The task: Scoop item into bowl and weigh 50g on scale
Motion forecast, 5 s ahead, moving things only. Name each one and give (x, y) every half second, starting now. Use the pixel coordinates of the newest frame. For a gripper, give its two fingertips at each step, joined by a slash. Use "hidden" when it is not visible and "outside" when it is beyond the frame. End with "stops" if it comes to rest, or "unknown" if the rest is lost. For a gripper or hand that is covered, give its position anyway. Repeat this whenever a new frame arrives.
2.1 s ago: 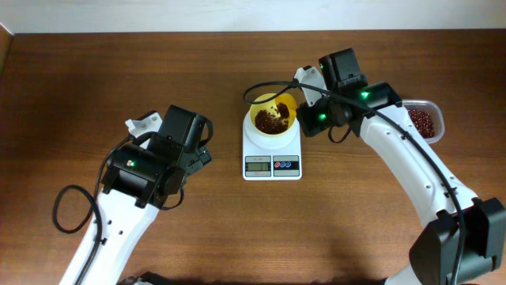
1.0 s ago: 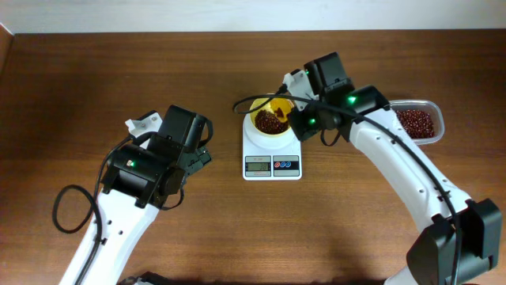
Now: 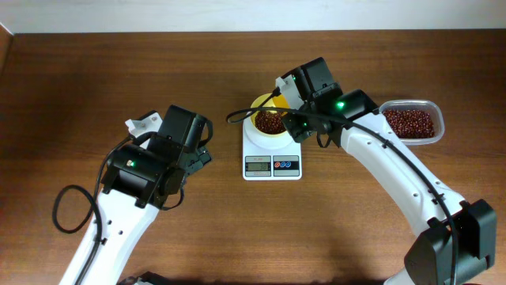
yellow measuring scoop: (289, 112) hidden hidden (414, 130) (413, 129) (408, 128) (402, 127) (411, 123) (428, 127) (426, 119) (404, 109)
robot's right gripper: (294, 118)/(294, 118) (299, 106)/(299, 106) (432, 128)/(432, 128) (421, 131)/(421, 131) (422, 126)/(422, 126) (392, 132)/(392, 132) (395, 130)/(396, 130) (409, 129)/(409, 129) (426, 130)/(426, 130) (431, 123)/(431, 123) (422, 112)/(422, 112)

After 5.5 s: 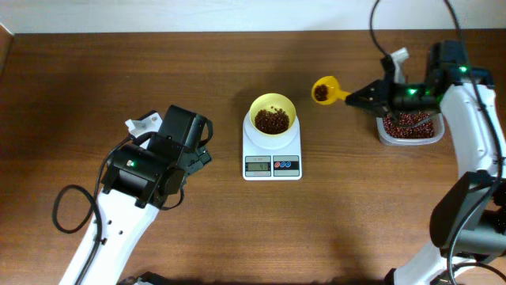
yellow measuring scoop: (339, 95) (308, 99) (290, 102) (292, 102) (295, 100) (297, 101) (298, 100) (296, 97) stops
robot's right gripper: (346, 100)/(346, 100) (301, 115)/(301, 115) (293, 109)/(293, 109) (295, 109)/(295, 109) (296, 109)/(296, 109) (298, 108)/(298, 108) (300, 109)/(300, 108) (298, 105)/(298, 105) stops

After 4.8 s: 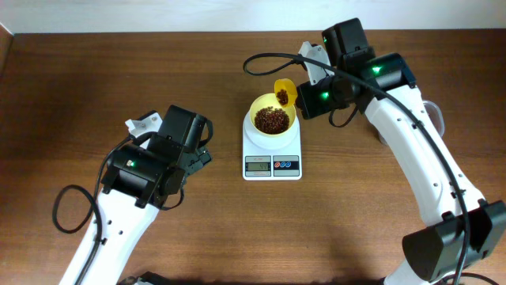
robot's right gripper: (298, 103)/(298, 103) (298, 103)/(298, 103) (299, 102)/(299, 102) (298, 104)/(298, 103) (296, 103)/(297, 103) (296, 103)/(296, 103) (299, 102)/(299, 102) (298, 103)/(299, 103) (297, 104)/(297, 104) (285, 109)/(285, 109) (301, 98)/(301, 98)

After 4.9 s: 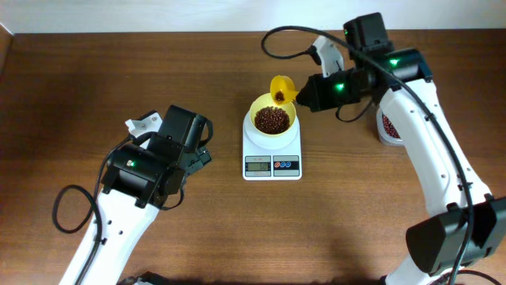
yellow measuring scoop: (295, 93) (326, 90) (357, 87) (400, 99) (434, 113) (440, 113) (437, 110) (434, 107) (425, 103) (452, 129) (429, 186)
robot's right gripper: (299, 99)/(299, 99) (340, 84)/(340, 84) (361, 92)/(361, 92) (406, 98)/(406, 98) (443, 124)/(443, 124) (441, 120)/(441, 121) (437, 118)/(437, 118) (435, 118)/(436, 118) (415, 111)/(415, 111) (460, 140)/(460, 141) (419, 205)/(419, 205)

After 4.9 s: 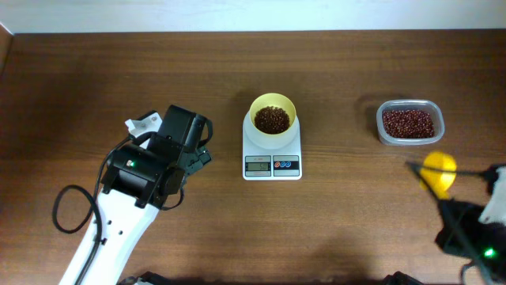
yellow measuring scoop: (442, 185) (379, 187) (385, 193) (386, 198) (379, 202) stops
robot's right gripper: (442, 202)/(442, 202) (380, 195)/(380, 195) (386, 201)/(387, 201) (382, 198)/(385, 210) (380, 193)/(390, 226) (402, 148)/(415, 177) (403, 130)/(411, 154) (392, 136)/(413, 151) (379, 162)/(416, 172) (379, 183)/(417, 186) (360, 184)/(403, 176)

